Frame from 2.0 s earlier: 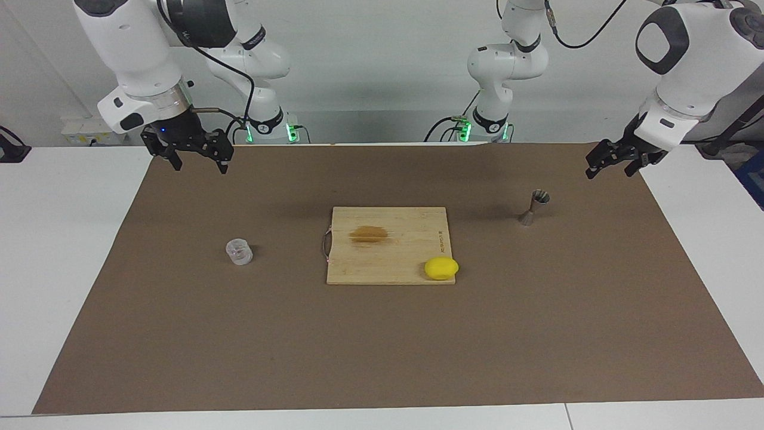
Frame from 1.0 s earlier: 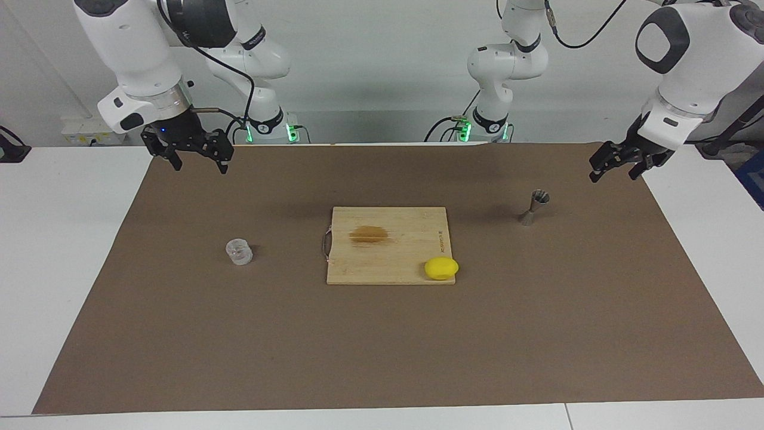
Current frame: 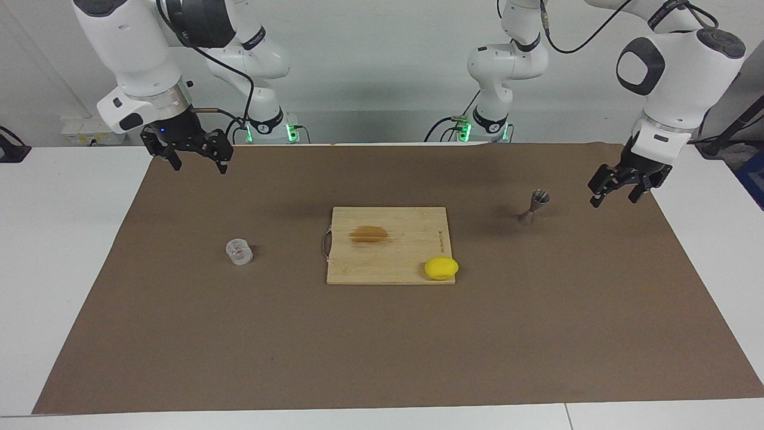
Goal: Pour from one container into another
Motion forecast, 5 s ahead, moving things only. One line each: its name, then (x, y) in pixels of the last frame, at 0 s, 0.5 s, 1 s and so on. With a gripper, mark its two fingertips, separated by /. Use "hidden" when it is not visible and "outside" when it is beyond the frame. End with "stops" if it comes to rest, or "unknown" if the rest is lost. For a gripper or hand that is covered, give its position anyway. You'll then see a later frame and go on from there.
robot's left gripper: (598, 204)/(633, 199) (588, 201)/(623, 198) (548, 197)/(586, 197) (554, 190)/(590, 193) (592, 178)/(620, 194) (601, 170)/(621, 198) (587, 176)/(598, 207) (560, 181)/(572, 209) (550, 184)/(562, 210) (537, 183)/(547, 210) (533, 185)/(541, 208)

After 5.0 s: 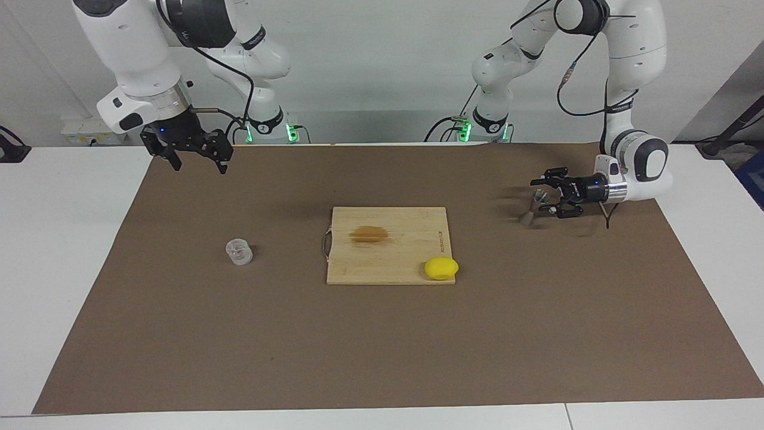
metal jigger: (534, 208) (534, 208) (533, 207) (530, 204) (522, 201) (488, 203) (432, 209) (383, 215) (379, 217) (374, 219) (372, 220)
robot's left gripper: (533, 185)/(541, 208) (535, 185)/(542, 207) (535, 189)/(540, 204) (536, 188)/(541, 203) (524, 183)/(527, 199) (482, 185)/(485, 202) (414, 197)/(418, 215) (373, 198)/(378, 215) (365, 202)/(371, 216) (366, 202)/(374, 219) (380, 203)/(394, 230)
robot's right gripper: (180, 167)/(223, 170) (180, 167)/(223, 170) (180, 167)/(223, 170) (180, 167)/(223, 170) (180, 167)/(223, 170) (180, 167)/(223, 170) (180, 167)/(223, 170) (180, 167)/(223, 170) (179, 166)/(219, 172) (193, 166)/(217, 184) (199, 190)/(204, 217)

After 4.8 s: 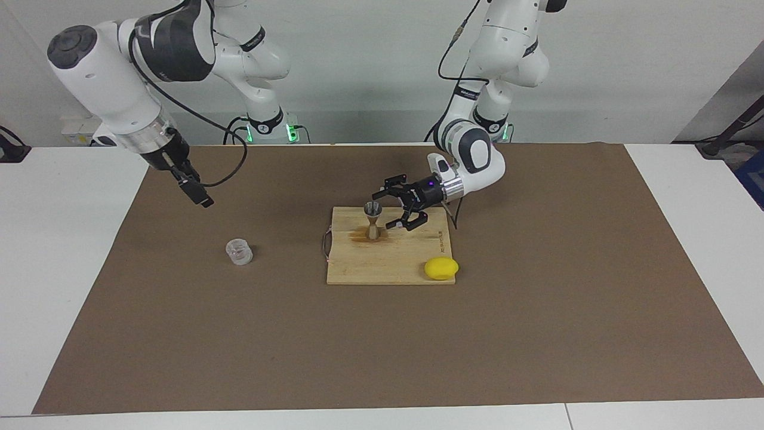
small clear cup: (239, 252) (239, 252) (239, 252) (239, 252) (239, 252) (239, 252) (239, 252) (244, 250) (262, 245) (292, 238) (323, 230)
robot's left gripper: (375, 201)/(388, 228) (401, 205)/(413, 231) (455, 201)/(465, 226) (517, 191)/(523, 218) (571, 187)/(578, 216) (605, 180)/(622, 211) (607, 180)/(634, 203) (594, 178)/(622, 191) (621, 165)/(658, 173) (606, 158)/(644, 159) (587, 163)/(625, 165)
robot's right gripper: (196, 180)/(209, 204) (196, 209)/(189, 239) (210, 227)/(198, 255) (225, 231)/(210, 257) (236, 236)/(219, 261) (249, 240)/(232, 264) (251, 242)/(234, 265) (250, 248)/(240, 262) (267, 243)/(259, 258) (301, 235)/(297, 250) (327, 226)/(324, 242)

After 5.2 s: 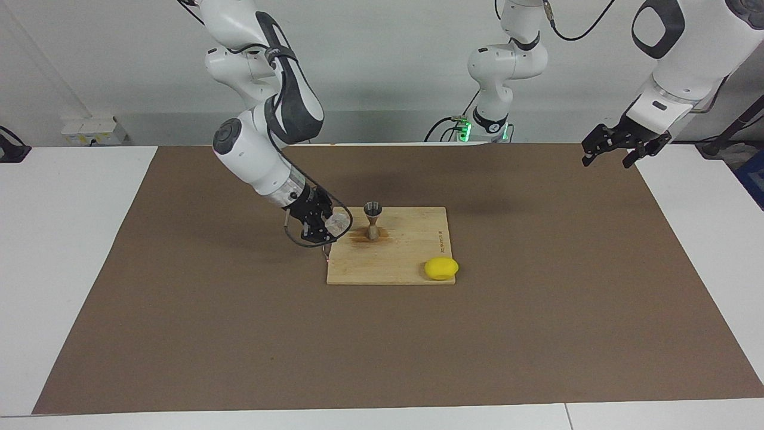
small clear cup: (337, 226) (351, 221) (360, 211) (361, 209) (356, 212) (354, 213) (357, 211) (357, 212) (338, 220) (294, 235) (259, 242)
robot's right gripper: (336, 224)/(334, 240) (350, 219)/(351, 235) (350, 210)/(353, 225) (350, 209)/(353, 224) (349, 210)/(353, 224) (347, 212)/(351, 225) (352, 209)/(353, 223) (348, 211)/(347, 226) (336, 217)/(335, 234) (294, 232)/(290, 250) (264, 239)/(259, 255)

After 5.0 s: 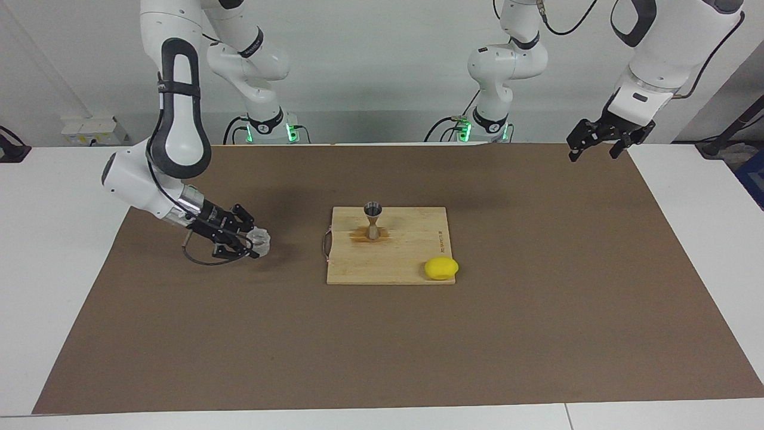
robot's right gripper: (264, 239)/(259, 255) (265, 250)/(261, 265) (261, 250)/(256, 265) (249, 246)/(237, 271) (227, 236)/(217, 261) (206, 221)/(218, 238) (220, 210)/(244, 220) (218, 195)/(252, 201) (210, 173)/(251, 177) (190, 157)/(232, 163) (188, 161)/(228, 168)

